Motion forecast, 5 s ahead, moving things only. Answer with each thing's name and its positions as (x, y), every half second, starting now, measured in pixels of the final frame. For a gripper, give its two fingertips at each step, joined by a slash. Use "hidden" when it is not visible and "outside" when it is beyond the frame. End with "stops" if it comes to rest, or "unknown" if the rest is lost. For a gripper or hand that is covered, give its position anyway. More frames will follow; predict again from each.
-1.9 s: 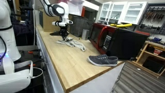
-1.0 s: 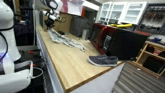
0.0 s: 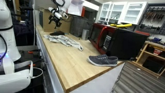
patterned white towel: (64, 41) (64, 41) (64, 41) (64, 41) (64, 41) (64, 41) (64, 42) (63, 43) (63, 44) (63, 46) (63, 47)
gripper: (55, 29)/(50, 24) (66, 34)/(61, 30) (70, 42)/(67, 39) (69, 46)/(66, 43) (68, 47)/(66, 45) (68, 46)/(67, 46) (69, 46)/(68, 46) (69, 50)/(69, 49) (66, 53)/(66, 52) (65, 52)/(66, 51) (70, 46)/(70, 43)

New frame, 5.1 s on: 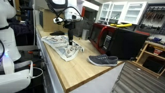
gripper: (71, 45)/(70, 42) (76, 41)/(71, 39) (81, 41)/(75, 41) (84, 43)/(78, 43) (85, 45)/(78, 45) (85, 47)/(79, 46) (84, 46)/(82, 47) (85, 46)/(85, 46) (86, 45)/(86, 45) (83, 46)/(83, 46) (90, 42)/(89, 43)

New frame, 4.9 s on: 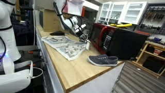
gripper: (88, 43)/(88, 43) (92, 41)/(89, 43) (91, 37)/(86, 41) (83, 37)/(77, 39) (70, 38)/(65, 36) (67, 37)/(64, 35) (67, 37)/(66, 37) (67, 39)/(67, 39) (65, 38)/(65, 38) stops

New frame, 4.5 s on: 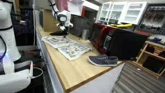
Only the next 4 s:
gripper: (65, 37)/(65, 37) (65, 38)/(65, 38) (64, 37)/(64, 37) (64, 36)/(64, 36) (65, 32)/(65, 32) (69, 33)/(67, 32) (70, 34)/(66, 32) (68, 28)/(64, 26) (67, 17)/(63, 16)

